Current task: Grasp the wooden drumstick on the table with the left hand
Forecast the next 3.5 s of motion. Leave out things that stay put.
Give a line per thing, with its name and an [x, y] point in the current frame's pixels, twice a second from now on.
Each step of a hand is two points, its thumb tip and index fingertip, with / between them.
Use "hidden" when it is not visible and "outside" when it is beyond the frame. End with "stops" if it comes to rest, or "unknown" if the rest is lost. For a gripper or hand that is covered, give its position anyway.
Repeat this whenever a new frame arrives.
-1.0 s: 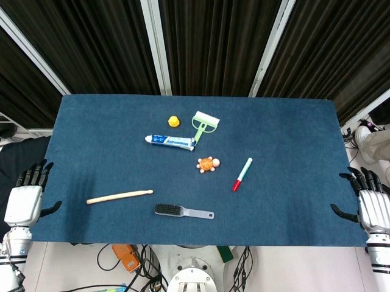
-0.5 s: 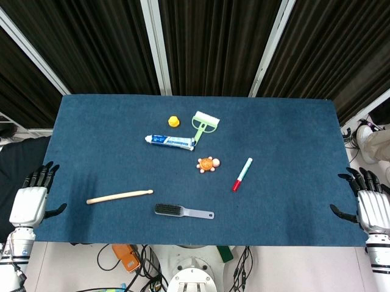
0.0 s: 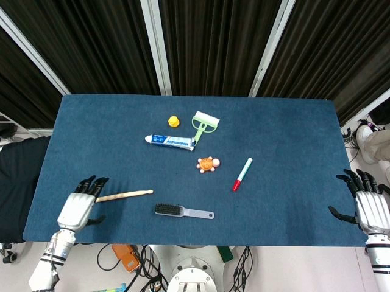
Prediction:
left robot hand: [104, 217]/[108, 179] [125, 207]/[129, 181] [120, 202]/[123, 185] [118, 202]/[120, 187] [116, 201]/[118, 189] [115, 200]/[115, 192] [114, 198]/[114, 192] [113, 198]/[113, 192]

